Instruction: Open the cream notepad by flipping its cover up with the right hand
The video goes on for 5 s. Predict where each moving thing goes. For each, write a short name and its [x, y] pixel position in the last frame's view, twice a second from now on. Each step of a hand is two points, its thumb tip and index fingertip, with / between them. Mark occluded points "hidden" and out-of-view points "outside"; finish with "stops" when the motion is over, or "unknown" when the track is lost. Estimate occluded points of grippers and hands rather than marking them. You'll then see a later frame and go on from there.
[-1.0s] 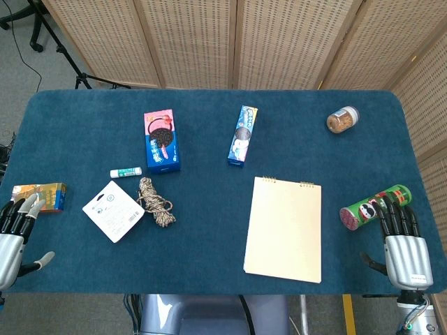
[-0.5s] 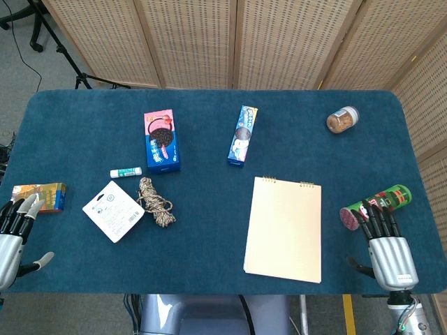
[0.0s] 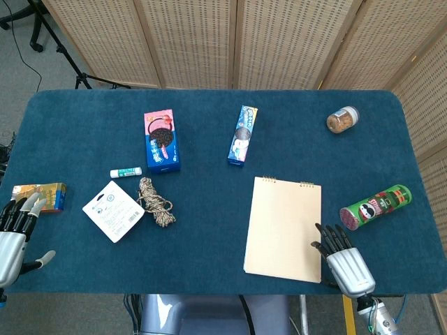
cream spiral notepad: [284, 229] [284, 229] [284, 229] [284, 228] [283, 225] [279, 218] [279, 218] [279, 218] [279, 220] [278, 228] [275, 240]
right robot hand: [324, 281]/[312, 244] [319, 284]/[305, 250] [317, 285]/[301, 254] [315, 284]/[300, 254] [314, 281]/[301, 252] [312, 274]/[299, 251] [309, 270]/[298, 247] [310, 268]/[302, 248] [309, 269]/[304, 254] [309, 278]/[305, 265] [309, 290]/[303, 279]

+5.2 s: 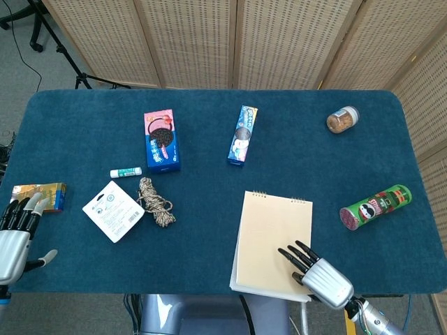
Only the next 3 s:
cream spiral notepad: [273, 245] [263, 244] [261, 235] [263, 214] [265, 191] [263, 197] [263, 197]
left robot hand: [57, 251]/[49, 198] [57, 251]/[49, 198] [54, 249]/[46, 197] [54, 246]/[45, 193] [50, 237]/[39, 185] [54, 238]/[43, 186] [50, 243]/[39, 190]
right robot hand: [309, 295]/[302, 284] [298, 281]/[293, 269] [291, 213]/[292, 206] [294, 159]/[298, 149] [310, 121]/[316, 110] [304, 135]/[321, 93] [314, 166]/[323, 117]

